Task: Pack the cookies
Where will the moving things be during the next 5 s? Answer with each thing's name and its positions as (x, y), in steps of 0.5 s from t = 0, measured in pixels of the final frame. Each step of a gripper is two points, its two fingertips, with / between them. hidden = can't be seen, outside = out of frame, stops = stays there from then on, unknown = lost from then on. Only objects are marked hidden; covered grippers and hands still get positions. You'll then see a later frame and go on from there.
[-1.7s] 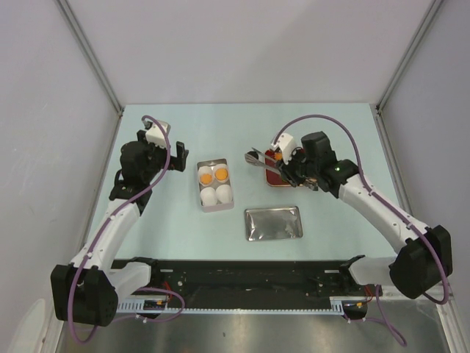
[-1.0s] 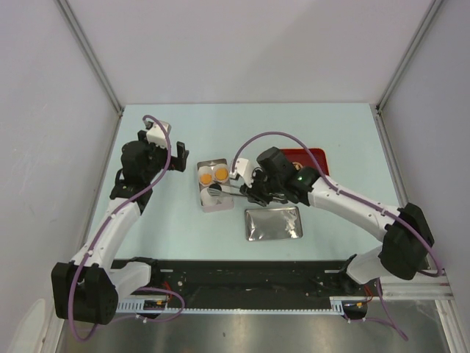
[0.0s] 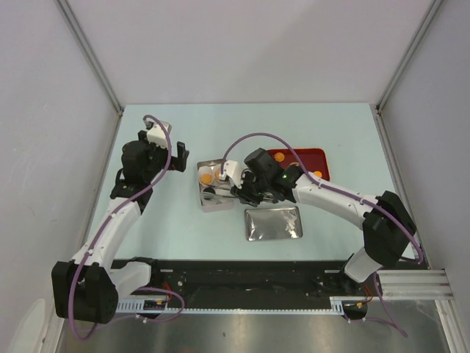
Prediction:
metal tongs: (242, 195) (240, 195) (239, 196) (239, 196) (241, 190) (269, 163) (310, 166) (326, 179) (328, 184) stops
robot's right gripper: (241, 201)/(244, 194) (240, 202)/(242, 195) (240, 204)/(242, 195) (239, 205)/(242, 194) (240, 199)/(243, 188) (266, 171)/(272, 162) (307, 169)/(315, 163) (324, 188)/(333, 181) (324, 191)/(333, 185) stops

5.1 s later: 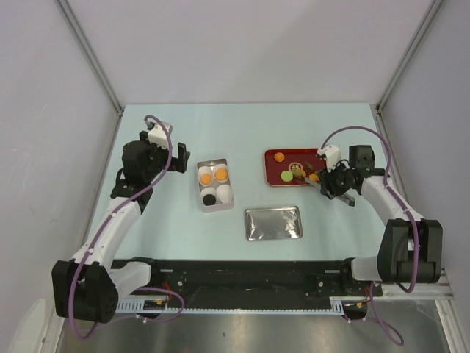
metal tongs: (327, 184) (325, 184) (324, 184) (324, 182) (321, 176) (293, 173) (266, 177) (252, 187) (250, 190) stops
orange round cookie: (300, 174) (300, 173) (300, 172) (300, 171) (299, 164) (268, 162) (238, 169) (225, 182) (224, 186) (225, 189) (225, 190)
robot's right gripper: (321, 192)/(330, 185) (321, 191)/(329, 185) (320, 191)/(328, 185) (321, 188)/(327, 183) (318, 181)/(323, 177) (295, 173)/(300, 168) (266, 182)/(269, 175) (253, 193)/(256, 186) (252, 197)/(255, 189) stops

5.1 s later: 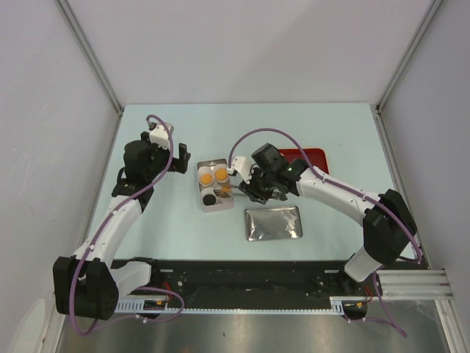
metal tongs: (250, 193) (250, 193) (250, 193) (251, 184) (277, 158) (326, 145) (355, 160) (359, 172) (358, 177) (356, 179) (354, 176)
robot's right gripper: (252, 200)/(255, 192) (251, 200)/(255, 191) (251, 201)/(254, 191) (251, 191)/(255, 181) (275, 162)/(283, 155) (324, 151)/(334, 148) (355, 167)/(366, 166) (356, 180)/(367, 180) (353, 180)/(363, 179) (349, 185)/(360, 184) (347, 182)/(362, 179)

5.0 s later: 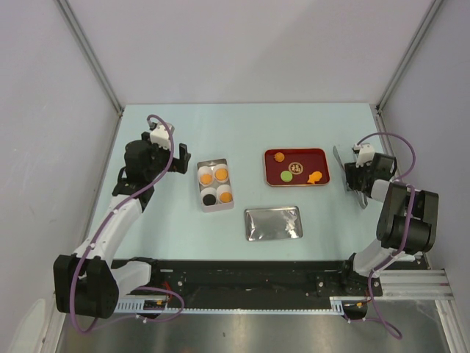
rectangular tin lid: (273, 224) (273, 224) (273, 224) (273, 224) (273, 224) (281, 230) (289, 229) (278, 204) (268, 189) (269, 181) (265, 177)
robot's left gripper: (166, 146)/(190, 154) (166, 146)/(190, 154) (166, 146)/(190, 154) (166, 146)/(190, 154) (166, 146)/(190, 154) (166, 146)/(190, 154) (167, 146)/(190, 154) (206, 148)/(223, 167) (245, 162)/(255, 184) (253, 169)/(258, 182) (255, 175)/(255, 175)
robot's right gripper: (347, 182)/(362, 179) (346, 183)/(364, 180) (347, 174)/(369, 170) (307, 201)/(320, 188) (296, 218)/(305, 206) (295, 218)/(300, 211) (296, 206)/(296, 206) (294, 166)/(294, 166) (284, 159)/(284, 159) (285, 154)/(285, 154) (285, 156)/(289, 153)

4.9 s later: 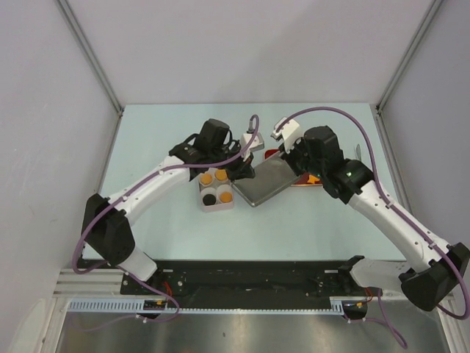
rectangular tin lid: (267, 179) (262, 167) (259, 137) (247, 140) (235, 143) (248, 165) (263, 181) (268, 172) (268, 166) stops
robot's left gripper: (255, 176)/(255, 176) (249, 163)/(249, 163) (241, 136)/(241, 136) (235, 136)/(235, 136) (226, 144)/(226, 144) (238, 166)/(238, 166) (256, 182)/(256, 182) (259, 171)/(259, 171) (258, 168)/(258, 168) (259, 168)/(259, 168) (256, 164)/(256, 169)
robot's right gripper: (286, 156)/(286, 155) (290, 155)/(309, 141) (309, 141)/(326, 132) (304, 135)/(315, 129) (297, 131)/(305, 126) (291, 136)/(297, 134) (284, 148)/(288, 146) (283, 155)/(287, 154) (276, 158)/(280, 157) (275, 163)/(276, 162) (274, 164)/(274, 163)

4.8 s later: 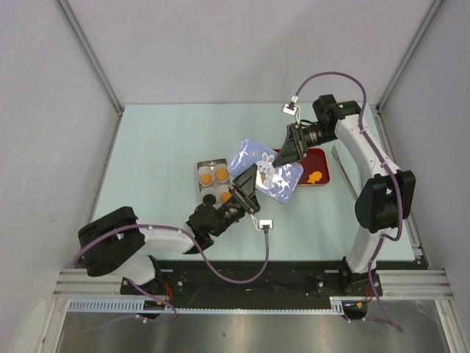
rectangular tin lid: (265, 171) (270, 162) (270, 155) (252, 155) (233, 158) (221, 164) (216, 168) (215, 172) (216, 172) stops
robot's left gripper: (257, 165)/(257, 169) (251, 163)/(251, 170) (213, 150)/(227, 162) (186, 136)/(210, 149) (180, 147)/(203, 156) (176, 144)/(198, 150) (177, 146)/(198, 151) (175, 151)/(196, 154) (178, 156)/(198, 160) (183, 163)/(201, 166) (185, 165)/(203, 168)
robot's right gripper: (274, 164)/(274, 164) (278, 157)/(278, 156) (276, 149)/(276, 149) (256, 148)/(256, 148) (235, 154)/(236, 154) (221, 163)/(221, 163) (215, 164)/(215, 164) (216, 166)/(216, 167) (219, 166)/(219, 167) stops

